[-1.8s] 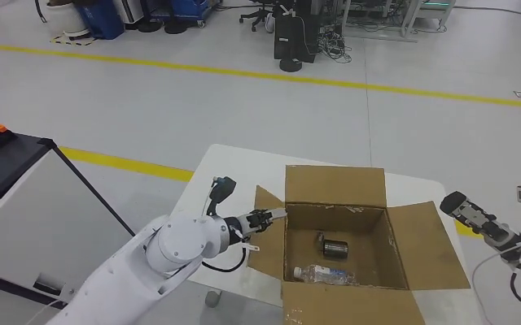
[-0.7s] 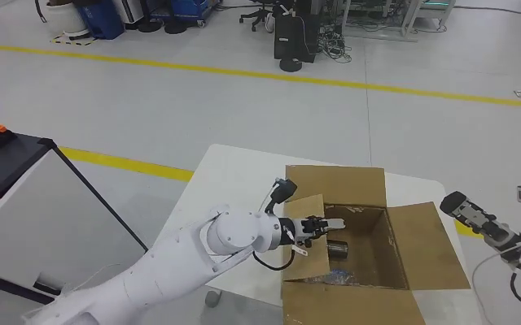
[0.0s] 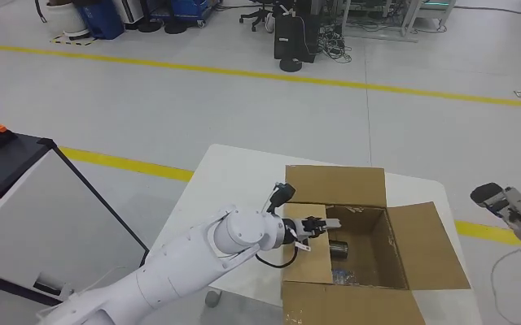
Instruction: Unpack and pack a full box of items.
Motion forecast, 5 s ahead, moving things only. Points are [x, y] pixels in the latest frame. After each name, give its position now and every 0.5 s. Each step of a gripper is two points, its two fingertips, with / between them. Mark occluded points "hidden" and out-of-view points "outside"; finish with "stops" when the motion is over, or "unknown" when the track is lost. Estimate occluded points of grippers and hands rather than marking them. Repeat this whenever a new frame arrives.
left gripper: [340, 223]/[337, 226] [342, 223]/[339, 226] [337, 219]/[334, 222] [332, 214]/[330, 218] [309, 201]/[307, 205] [281, 204]/[278, 208] [282, 218]/[280, 222] [284, 232]/[281, 236] [287, 253]/[285, 257] [293, 277]/[291, 281] [310, 294]/[306, 301]
right gripper: [475, 193]/[507, 189] [454, 215]/[476, 192] [439, 215]/[463, 198] [423, 215]/[450, 205] [401, 216]/[421, 206] [383, 221]/[396, 209] [412, 216]/[443, 205] [440, 211]/[490, 201] [453, 214]/[508, 204] [459, 217]/[513, 205] [455, 216]/[506, 202]

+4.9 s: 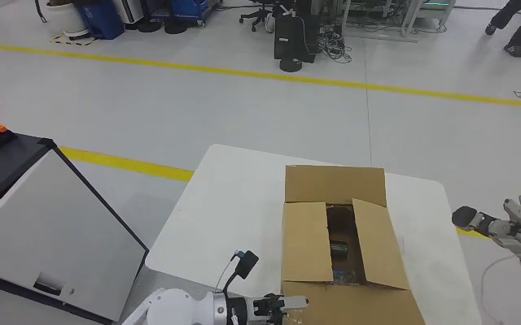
brown cardboard box: [345, 248] [341, 243] [338, 239] [336, 235] [335, 235] [335, 235] [335, 235] [335, 235] [335, 235] [335, 236] [334, 239]
left gripper: [308, 301]/[305, 305] [317, 268]/[310, 284] [327, 236]/[314, 263] [332, 215]/[316, 240] [331, 213]/[324, 222] stops
right gripper: [454, 215]/[506, 201] [458, 217]/[509, 202] [462, 219]/[513, 202] [462, 221]/[513, 205] [468, 208]/[518, 191] [460, 197]/[506, 172] [440, 189]/[477, 157] [410, 183]/[434, 148] [395, 183]/[417, 148] [395, 192]/[421, 158] [389, 205]/[410, 174]

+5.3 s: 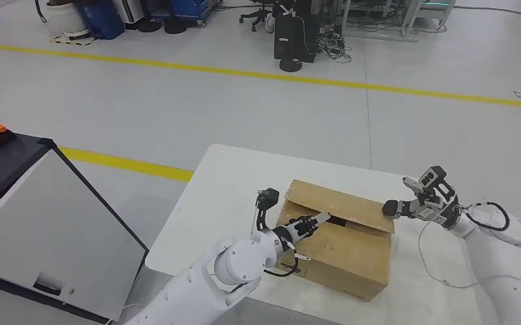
right gripper: [384, 209]/[404, 179] [373, 211]/[385, 188] [389, 217]/[407, 189] [434, 220]/[463, 185] [432, 242]/[451, 206] [432, 242]/[451, 206] [421, 266]/[424, 224] [396, 271]/[404, 223] [398, 271]/[411, 223] [390, 268]/[405, 222] [391, 256]/[394, 234]

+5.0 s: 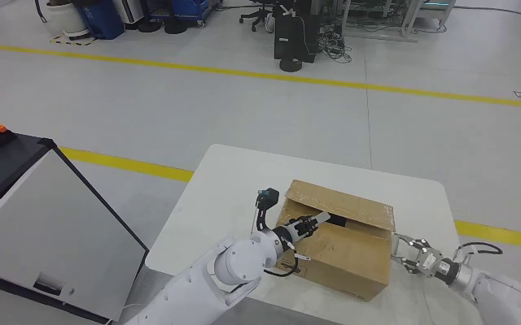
clear tape strip: [395, 246] [401, 241] [404, 237] [396, 246] stops
right gripper: [391, 256]/[394, 234] [404, 245]/[407, 240] [415, 242]/[429, 229] [423, 253]/[468, 220] [441, 253]/[471, 215] [415, 245]/[433, 205] [401, 271]/[405, 226] [397, 268]/[402, 230] [394, 258]/[399, 242] [404, 262]/[407, 253] [410, 282]/[409, 254]

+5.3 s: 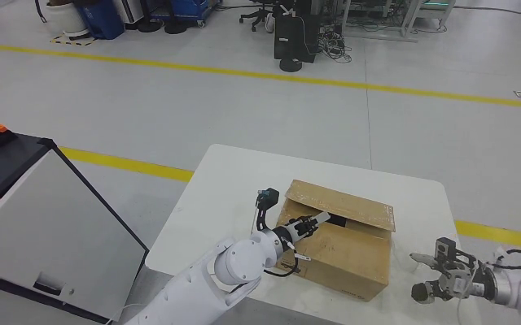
left gripper: [330, 214]/[326, 219] [330, 214]/[326, 219] [330, 214]/[326, 219] [335, 216]/[331, 221] [343, 209]/[339, 214] [333, 184]/[330, 189] [327, 182]/[324, 187] [325, 187]/[323, 191] stops
right gripper: [414, 293]/[410, 255] [431, 279]/[452, 241] [448, 265]/[493, 226] [461, 255]/[517, 223] [461, 257]/[518, 225] [459, 260]/[516, 227] [456, 264]/[511, 229] [453, 267]/[506, 232] [451, 268]/[502, 234] [451, 268]/[502, 234] [439, 270]/[485, 234]

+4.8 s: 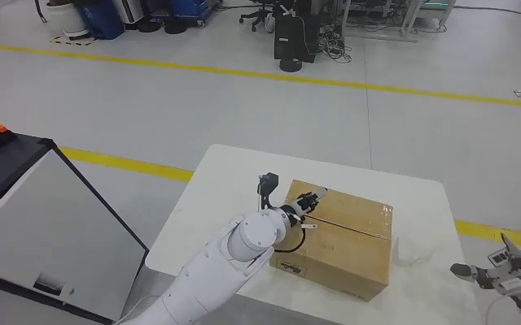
clear tape strip: [396, 248] [396, 248] [396, 248] [396, 248] [396, 247] [399, 245] [409, 240] [410, 236] [404, 230] [396, 230] [395, 231]
right gripper: [451, 268]/[502, 234] [422, 274]/[458, 234] [406, 274]/[436, 234] [397, 272]/[424, 233] [389, 267]/[412, 232] [397, 251]/[409, 235] [420, 236]/[426, 229] [410, 236]/[432, 217] [399, 236]/[432, 213] [388, 243]/[423, 217] [386, 245]/[421, 219]

